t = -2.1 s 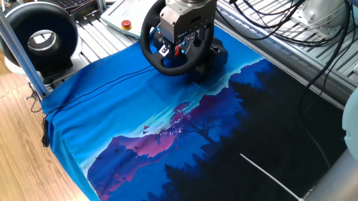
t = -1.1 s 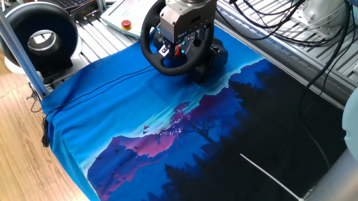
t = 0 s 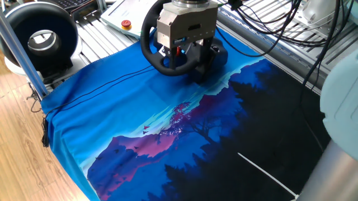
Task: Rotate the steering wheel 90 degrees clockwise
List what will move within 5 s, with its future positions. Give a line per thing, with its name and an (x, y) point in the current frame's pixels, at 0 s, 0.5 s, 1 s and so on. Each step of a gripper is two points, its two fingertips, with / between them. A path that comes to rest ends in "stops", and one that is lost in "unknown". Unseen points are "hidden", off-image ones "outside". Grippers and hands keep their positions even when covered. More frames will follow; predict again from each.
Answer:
robot gripper: (172, 69)/(204, 60) (177, 69)/(197, 64) (176, 68)/(183, 65) (178, 67)/(182, 65) (179, 64)/(182, 62) (177, 62)/(179, 60) (180, 66)/(182, 63) (185, 75)/(188, 73) (192, 89)/(196, 87) (195, 98)/(199, 96) (180, 90)/(183, 88)

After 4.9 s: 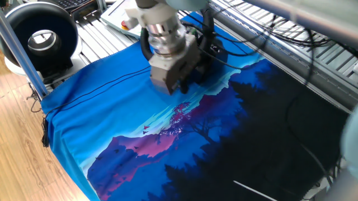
robot gripper: (182, 92)/(186, 90) (171, 80)/(174, 79) (175, 79)/(178, 77) (189, 71)/(192, 69) (195, 70)/(198, 68) (187, 70)/(191, 67) (182, 70)/(185, 68) (175, 76)/(178, 74) (168, 82)/(172, 80) (162, 77)/(165, 76) (155, 73)/(158, 71)

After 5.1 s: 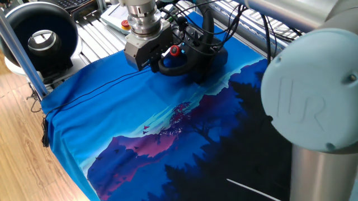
robot gripper: (153, 72)/(157, 70) (153, 76)/(157, 74) (162, 73)/(165, 71) (166, 65)/(169, 64) (165, 62)/(169, 60) (164, 62)/(167, 60) (160, 60)/(164, 59) (158, 61)/(161, 59) (158, 66)/(161, 65) (158, 69)/(161, 67) (159, 61)/(162, 59)

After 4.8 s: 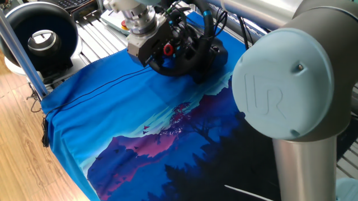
robot gripper: (158, 65)/(162, 63) (159, 55)/(162, 54) (158, 54)/(162, 53) (157, 50)/(160, 48) (157, 47)/(160, 46) (156, 46)/(160, 45) (157, 45)/(160, 44) (156, 44)/(159, 42) (152, 48)/(156, 46) (150, 55)/(154, 54) (156, 58)/(159, 56)

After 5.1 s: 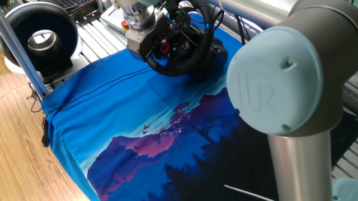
robot gripper: (157, 58)/(161, 56) (158, 56)/(161, 54) (156, 51)/(159, 49) (156, 47)/(159, 46) (156, 43)/(159, 41) (156, 43)/(159, 41) (154, 45)/(158, 44) (153, 49)/(157, 47) (155, 43)/(158, 41) (156, 36)/(159, 34) (156, 33)/(160, 31)

